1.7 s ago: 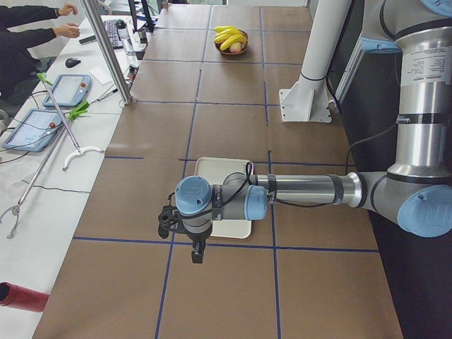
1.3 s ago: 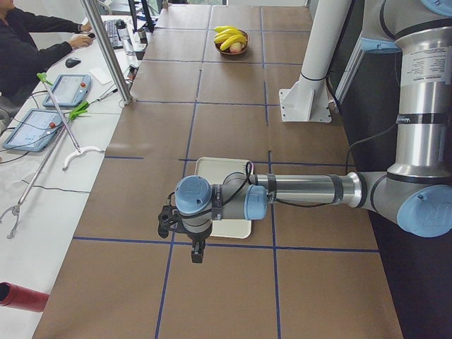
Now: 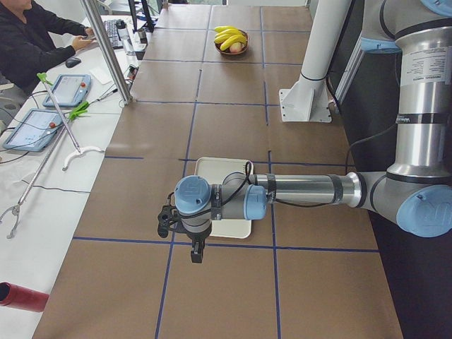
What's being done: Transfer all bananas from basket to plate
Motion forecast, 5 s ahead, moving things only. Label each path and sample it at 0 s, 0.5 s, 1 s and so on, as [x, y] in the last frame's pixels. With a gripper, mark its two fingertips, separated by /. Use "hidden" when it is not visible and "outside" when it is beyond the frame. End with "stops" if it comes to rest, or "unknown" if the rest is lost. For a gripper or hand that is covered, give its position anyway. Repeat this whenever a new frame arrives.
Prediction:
yellow banana: [233, 42] [233, 42] [233, 42] [233, 42] [233, 42] [233, 42] [233, 42] [233, 40] [231, 37] [224, 34] [215, 40]
robot's left gripper: [200, 256]/[203, 229] [199, 255]/[203, 228] [197, 253]/[201, 226] [197, 251]/[201, 224] [198, 248]/[202, 221] [197, 248]/[202, 221] [197, 248]/[202, 222] [197, 248]/[202, 221] [197, 246]/[202, 219] [191, 235]/[195, 209] [182, 200]/[186, 178]
robot's right gripper: outside outside [218, 5]/[216, 0] [223, 19]/[221, 13] [234, 28]/[230, 23] [240, 37]/[236, 31] [241, 40]/[238, 35] [241, 40]/[238, 37] [238, 36]/[236, 33] [233, 30]/[232, 29] [220, 36]/[221, 35]

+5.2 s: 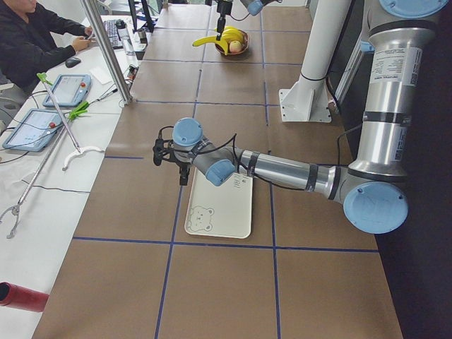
yellow banana: [212, 43] [219, 54] [227, 65] [231, 70] [233, 73] [233, 73] [233, 73] [223, 95] [212, 134] [218, 190] [217, 197]
robot's left gripper: [184, 183]/[186, 161] [187, 137]/[185, 116] [204, 96]/[198, 77] [219, 80]/[214, 62] [226, 78]/[222, 60] [227, 75]/[224, 65] [224, 74]/[223, 68] [218, 87]/[216, 81] [207, 139]/[207, 134] [211, 189]/[211, 183] [212, 200]/[213, 194]
robot's right gripper: [219, 40]/[219, 40] [227, 56]/[228, 57] [234, 66]/[234, 67] [237, 70]/[237, 70] [239, 72]/[239, 72] [239, 72]/[240, 73] [240, 70]/[240, 72] [240, 65]/[240, 67] [233, 58]/[235, 59] [228, 54]/[229, 52] [226, 53]/[227, 49]

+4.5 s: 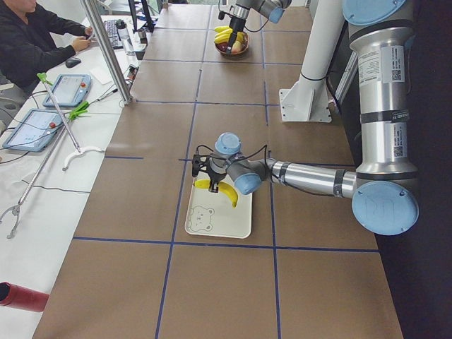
yellow banana: [218, 190] [217, 197] [216, 203] [216, 207] stops
robot's left gripper: [211, 188]/[211, 182] [212, 200]/[213, 193] [212, 204]/[214, 190] [212, 199]/[215, 181] [213, 191]/[215, 173] stops
robot's right gripper: [228, 54]/[229, 52] [227, 53]/[227, 49] [225, 49]/[226, 44] [228, 39]/[226, 32] [233, 29]/[231, 22] [235, 30]/[234, 23] [235, 31]/[235, 26] stops

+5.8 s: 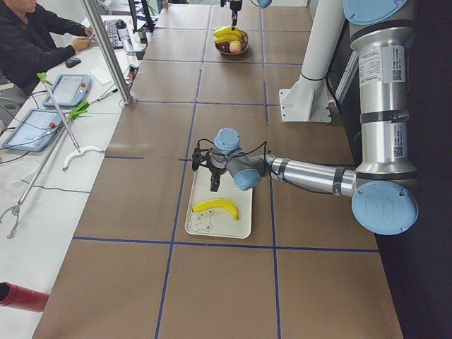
yellow banana: [228, 32] [223, 18] [222, 24] [224, 45] [227, 66] [227, 67] [228, 68] [229, 70] [226, 74] [223, 93] [219, 143]
robot's left gripper: [212, 188]/[214, 170] [212, 188]/[214, 169] [206, 173]/[206, 155] [199, 127]/[195, 108] [210, 93]/[203, 75] [220, 80]/[214, 62] [225, 76]/[220, 59] [225, 74]/[222, 61] [224, 71]/[222, 64] [217, 84]/[215, 77] [209, 140]/[208, 133]
robot's right gripper: [234, 30]/[234, 28] [230, 13]/[230, 11] [221, 13]/[221, 13] [220, 41]/[221, 41] [231, 62]/[231, 61] [237, 67]/[236, 66] [238, 67]/[238, 67] [238, 67]/[238, 67] [239, 65]/[238, 65] [239, 58]/[237, 59] [230, 46]/[230, 46]

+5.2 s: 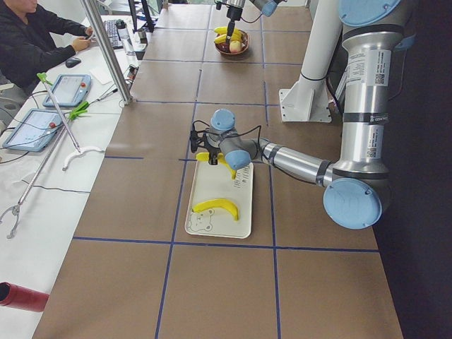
yellow banana: [218, 162] [217, 170] [217, 179] [217, 186] stops
robot's left gripper: [210, 160]/[210, 153] [214, 182]/[213, 176] [216, 191]/[215, 176] [216, 188]/[216, 170] [217, 186]/[216, 168] [216, 184]/[216, 166] stops
robot's right gripper: [228, 44]/[228, 42] [225, 42]/[225, 37] [225, 36]/[225, 30] [230, 33]/[230, 26] [233, 26]/[231, 18] [234, 26]/[232, 19] [234, 28]/[233, 21] [235, 30]/[233, 23] [237, 32]/[235, 26] [237, 33]/[235, 27] [236, 34]/[235, 29]

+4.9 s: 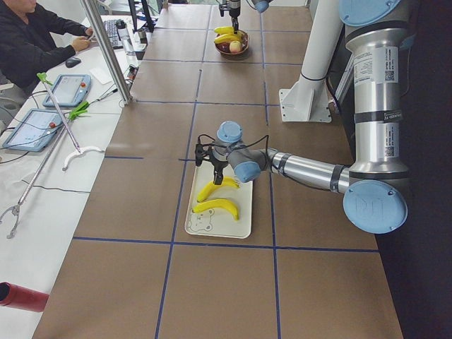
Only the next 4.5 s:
yellow banana: [227, 30] [226, 23] [225, 16] [223, 19] [221, 37] [219, 55] [221, 67] [227, 72] stops
robot's left gripper: [215, 182]/[215, 164] [215, 182]/[215, 164] [216, 180]/[216, 162] [215, 176]/[215, 158] [207, 147]/[204, 128] [209, 109]/[206, 91] [222, 83]/[220, 65] [221, 81]/[219, 63] [225, 81]/[223, 64] [226, 78]/[225, 67]
robot's right gripper: [236, 34]/[235, 28] [236, 32]/[235, 29] [235, 16]/[234, 13] [224, 16]/[223, 15] [217, 32]/[218, 32] [227, 57]/[227, 58] [231, 72]/[230, 73] [236, 77]/[236, 78] stops

